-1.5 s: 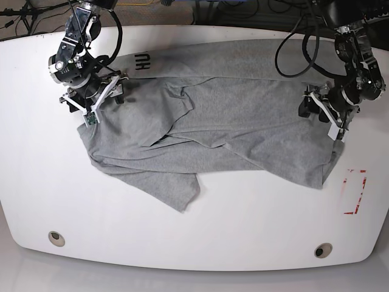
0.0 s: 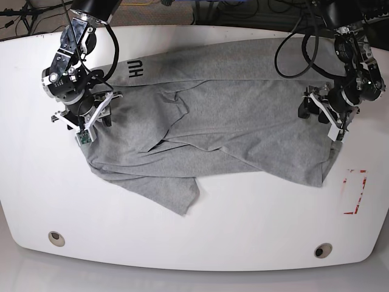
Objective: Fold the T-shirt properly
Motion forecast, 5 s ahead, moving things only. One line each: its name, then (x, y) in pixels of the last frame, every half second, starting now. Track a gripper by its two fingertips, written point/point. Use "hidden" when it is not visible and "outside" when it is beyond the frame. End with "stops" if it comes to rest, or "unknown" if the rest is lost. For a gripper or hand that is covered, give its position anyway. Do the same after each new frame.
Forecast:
grey T-shirt: (213, 115) (213, 115) (213, 115) (213, 115) (213, 115) (213, 115) (213, 115) (213, 115) (218, 115) (225, 116) (226, 116)
robot's left gripper: (319, 126)/(302, 122) (332, 153)/(314, 151) (345, 166)/(328, 170) (338, 161)/(320, 166) (330, 162)/(312, 166) (326, 161)/(312, 164) (316, 161)/(314, 161) (323, 173)/(321, 173) (340, 164)/(338, 164) (349, 147)/(348, 147) (348, 146)/(347, 146)
robot's right gripper: (107, 126)/(94, 130) (113, 141)/(87, 148) (113, 139)/(89, 144) (114, 136)/(90, 141) (114, 134)/(91, 139) (114, 133)/(91, 139) (114, 134)/(91, 139) (114, 134)/(91, 139) (114, 133)/(91, 139) (115, 131)/(91, 137) (114, 177)/(91, 179)

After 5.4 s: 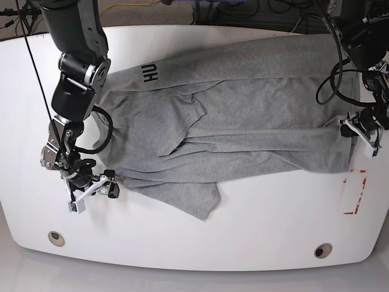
grey T-shirt: (226, 116) (226, 116) (226, 116) (226, 116) (226, 116) (226, 116) (226, 116) (225, 116) (223, 115) (222, 117) (220, 123)
robot's left gripper: (346, 140)/(345, 140) (346, 140)/(345, 140) (346, 140)/(345, 140) (346, 141)/(345, 141) (363, 142)/(347, 145) (373, 164)/(358, 171) (359, 163)/(344, 169) (346, 168)/(331, 174) (334, 168)/(333, 169) (334, 181)/(334, 182) (332, 189)/(332, 190)
robot's right gripper: (115, 196)/(95, 194) (130, 188)/(113, 184) (145, 185)/(129, 183) (138, 181)/(136, 181) (138, 180)/(136, 180) (138, 180)/(135, 180) (138, 180)/(136, 180) (136, 178)/(133, 178) (136, 178)/(133, 178) (127, 178)/(126, 179) (113, 185)/(111, 186)

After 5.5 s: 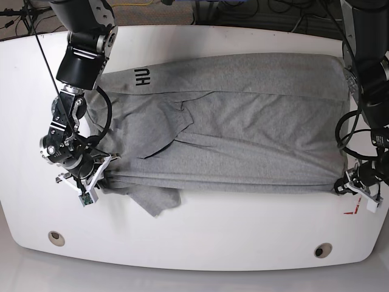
grey T-shirt: (218, 128) (214, 120) (213, 109) (213, 101) (213, 97) (214, 92) (215, 89) (215, 88) (216, 87) (218, 87) (211, 102)
robot's left gripper: (340, 195)/(340, 195) (337, 186)/(336, 186) (340, 154)/(340, 154) (336, 123)/(335, 123) (335, 113)/(334, 113) (333, 102)/(332, 102) (340, 101)/(325, 100) (335, 131)/(321, 131) (321, 107)/(312, 107) (325, 93)/(320, 93) (315, 117)/(310, 117)
robot's right gripper: (104, 185)/(102, 186) (94, 168)/(92, 169) (95, 146)/(93, 147) (99, 119)/(97, 120) (99, 106)/(97, 107) (100, 99)/(98, 100) (107, 96)/(84, 105) (100, 123)/(75, 129) (102, 119)/(99, 120) (110, 96)/(107, 96) (98, 105)/(96, 105)

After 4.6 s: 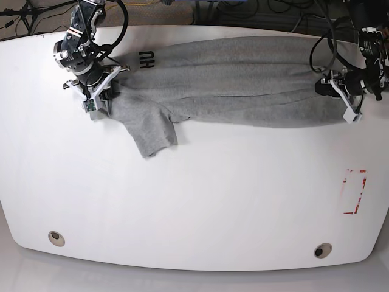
grey T-shirt: (219, 86) (209, 106) (208, 110) (208, 110) (208, 110) (208, 110) (209, 111) (209, 111) (210, 109) stops
robot's left gripper: (323, 95)/(318, 95) (314, 122)/(307, 121) (312, 131)/(302, 131) (307, 147)/(297, 147) (317, 149)/(308, 149) (323, 143)/(314, 143) (324, 143)/(315, 143) (324, 143)/(315, 143) (323, 140)/(314, 140) (322, 137)/(313, 137) (324, 131)/(314, 131)
robot's right gripper: (109, 96)/(107, 97) (95, 106)/(93, 106) (86, 115)/(76, 116) (99, 146)/(69, 151) (138, 156)/(111, 161) (157, 156)/(133, 161) (142, 157)/(141, 157) (135, 171)/(134, 172) (133, 143)/(132, 143) (143, 119)/(140, 121) (152, 105)/(134, 112)

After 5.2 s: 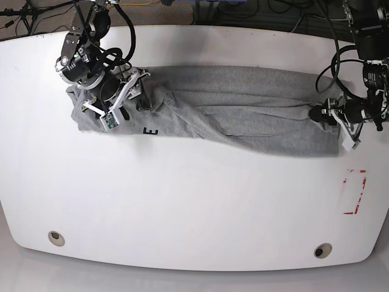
robot's left gripper: (322, 124)/(313, 124) (321, 122)/(311, 121) (321, 122)/(311, 120) (321, 122)/(311, 120) (321, 122)/(311, 120) (321, 121)/(311, 120) (302, 131)/(292, 127) (231, 135)/(222, 126) (170, 120)/(161, 111) (166, 105)/(157, 96) (174, 106)/(165, 98)
robot's right gripper: (147, 109)/(130, 117) (137, 101)/(119, 109) (151, 99)/(140, 105) (142, 113)/(141, 113) (142, 126)/(136, 129) (142, 127)/(117, 140) (107, 111)/(92, 116) (116, 100)/(94, 108) (118, 96)/(102, 101) (113, 98)/(110, 99) (109, 98)/(106, 99)

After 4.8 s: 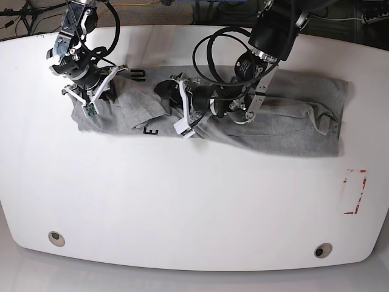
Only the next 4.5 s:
grey T-shirt: (210, 108) (211, 109) (212, 111) (213, 113) (213, 113) (213, 113) (211, 113) (213, 114) stops
robot's left gripper: (169, 105)/(159, 98) (180, 106)/(171, 99) (181, 109)/(172, 102) (181, 120)/(173, 114) (230, 142)/(222, 135) (287, 141)/(278, 136) (298, 120)/(287, 115) (305, 117)/(296, 112) (303, 117)/(294, 111) (334, 145)/(325, 141)
robot's right gripper: (112, 98)/(110, 99) (98, 99)/(95, 100) (101, 105)/(77, 111) (99, 107)/(77, 113) (94, 122)/(77, 126) (131, 124)/(123, 127) (143, 115)/(138, 117) (129, 117)/(124, 119) (122, 112)/(116, 115) (123, 113)/(117, 116)

